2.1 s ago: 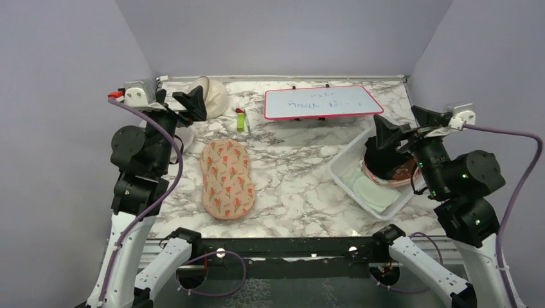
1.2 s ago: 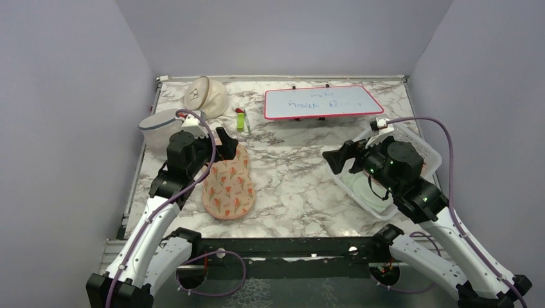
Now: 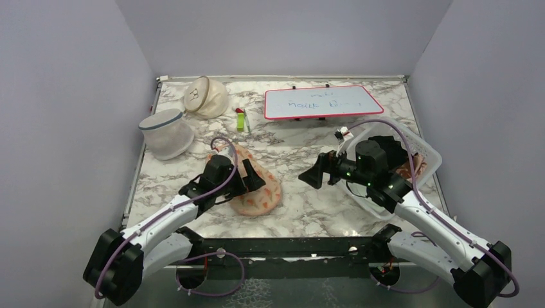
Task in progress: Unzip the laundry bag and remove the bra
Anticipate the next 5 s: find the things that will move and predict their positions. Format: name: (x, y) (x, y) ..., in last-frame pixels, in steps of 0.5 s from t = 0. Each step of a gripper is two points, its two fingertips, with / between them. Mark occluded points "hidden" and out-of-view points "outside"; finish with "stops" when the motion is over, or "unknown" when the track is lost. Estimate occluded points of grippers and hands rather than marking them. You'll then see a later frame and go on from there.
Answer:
peach floral mesh laundry bag: (244, 180) (255, 180) (257, 180) (257, 180) (259, 180) (264, 180) (261, 180) (254, 181) (251, 181) (248, 181) (253, 182)
robot's left gripper: (245, 188)/(265, 182) (270, 172)/(290, 170) (230, 157)/(255, 156) (216, 171)/(240, 165) (228, 175)/(250, 171) (237, 178)/(258, 174) (237, 181)/(258, 178) (231, 152)/(255, 152) (225, 170)/(249, 168) (227, 178)/(250, 174) (232, 163)/(256, 162)
robot's right gripper: (299, 176)/(315, 168) (300, 179)/(316, 171) (296, 182)/(311, 174) (289, 187)/(302, 180) (283, 198)/(297, 191) (282, 195)/(297, 191) (277, 199)/(292, 194) (255, 221)/(267, 208) (274, 193)/(293, 183) (259, 215)/(274, 203) (262, 202)/(278, 188)

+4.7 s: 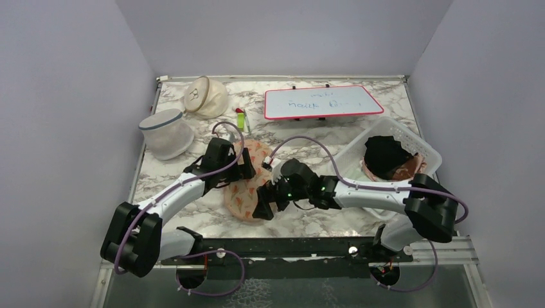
peach floral mesh laundry bag: (250, 180) (257, 183) (263, 185) (264, 184) (265, 183) stops
robot's left gripper: (232, 175)/(255, 172) (234, 163)/(258, 163) (256, 159)/(279, 165) (263, 171)/(285, 183) (268, 182)/(286, 198) (273, 187)/(282, 194) (270, 181)/(272, 182) stops
robot's right gripper: (253, 215)/(267, 201) (272, 196)/(290, 183) (283, 186)/(303, 174) (300, 180)/(325, 174) (319, 170)/(345, 170) (321, 170)/(346, 169) (305, 180)/(328, 175) (297, 174)/(312, 163) (301, 171)/(311, 158) (308, 164)/(316, 154) (304, 165)/(306, 158)

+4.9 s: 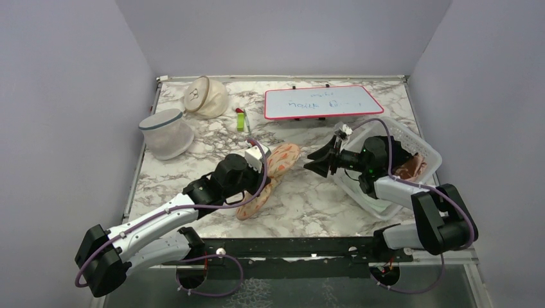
peach floral mesh laundry bag: (267, 180) (268, 181) (269, 181) (270, 181) (265, 192) (264, 196) (264, 197) (262, 197) (261, 199) (261, 190) (262, 178)
robot's left gripper: (270, 178)/(271, 179) (271, 179)/(272, 180) (272, 180)/(273, 181) (268, 177)/(274, 181) (287, 170)/(296, 179) (288, 170)/(298, 178) (294, 173)/(295, 174) (293, 180)/(294, 181) (293, 183)/(295, 190) (291, 175)/(305, 188) (298, 185)/(304, 189)
robot's right gripper: (304, 165)/(307, 157) (298, 167)/(299, 159) (298, 163)/(298, 161) (300, 161)/(301, 160) (296, 173)/(296, 172) (297, 176)/(297, 175) (299, 173)/(299, 172) (302, 169)/(302, 168) (300, 169)/(300, 168) (307, 167)/(307, 167) (307, 172)/(308, 171)

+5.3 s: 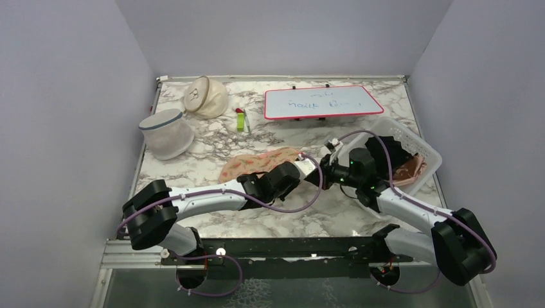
peach floral mesh laundry bag: (262, 171) (269, 159) (269, 159) (268, 159) (260, 160) (258, 165) (258, 170) (259, 170) (259, 170) (258, 170) (262, 171)
robot's left gripper: (286, 181)/(288, 183) (274, 182)/(286, 194) (288, 186)/(294, 193) (287, 187)/(288, 188) (275, 185)/(276, 186) (266, 190)/(273, 196) (283, 182)/(291, 189) (276, 188)/(286, 196) (279, 191)/(280, 192) (274, 192)/(275, 193) (271, 194)/(276, 197)
robot's right gripper: (303, 178)/(304, 177) (297, 190)/(298, 190) (295, 191)/(296, 191) (295, 191)/(296, 190) (299, 177)/(300, 177) (292, 175)/(292, 174) (288, 191)/(289, 191) (288, 192)/(288, 192) (288, 188)/(289, 187) (287, 172)/(288, 172) (285, 180)/(286, 179)

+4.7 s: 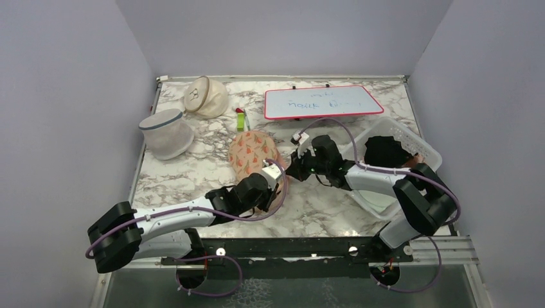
peach floral mesh laundry bag: (257, 169) (267, 173) (266, 174) (268, 174) (268, 174) (257, 180) (250, 184) (250, 185) (249, 187) (248, 189) (247, 192)
pink bra with black straps: hidden hidden hidden (269, 183) (268, 183) hidden hidden hidden (255, 189) (255, 190) hidden
robot's left gripper: (273, 193)/(275, 195) (270, 186)/(285, 198) (272, 189)/(277, 193) (269, 188)/(270, 189) (264, 189)/(265, 189) (262, 181)/(281, 193) (275, 180)/(282, 185) (278, 182)/(279, 183) (271, 184)/(272, 184) (267, 184)/(272, 187) (278, 177)/(291, 187)
robot's right gripper: (285, 172)/(286, 171) (284, 189)/(284, 188) (282, 190)/(282, 189) (285, 180)/(286, 180) (296, 158)/(297, 158) (288, 178)/(289, 177) (287, 186)/(287, 185) (286, 185)/(287, 185) (293, 172)/(293, 172) (292, 167)/(292, 167) (295, 182)/(296, 182)

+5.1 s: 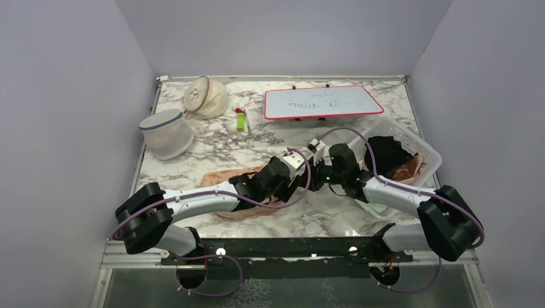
peach floral mesh laundry bag: (247, 192) (248, 192) (249, 193) (254, 194) (257, 191) (260, 189) (262, 190) stops
robot's left gripper: (280, 176)/(292, 187) (286, 179)/(287, 180) (279, 182)/(280, 183) (287, 177)/(288, 179) (289, 179)/(290, 180) (284, 177)/(289, 182) (282, 175)/(301, 193) (291, 174)/(299, 180) (290, 178)/(291, 179) (293, 177)/(294, 179) (288, 173)/(290, 174)
robot's right gripper: (295, 183)/(295, 183) (295, 182)/(296, 182) (292, 173)/(293, 172) (284, 173)/(284, 173) (278, 170)/(279, 169) (292, 166)/(293, 166) (295, 172)/(296, 172) (295, 174)/(296, 174) (293, 175)/(294, 174) (285, 170)/(286, 170) (290, 170)/(298, 165)

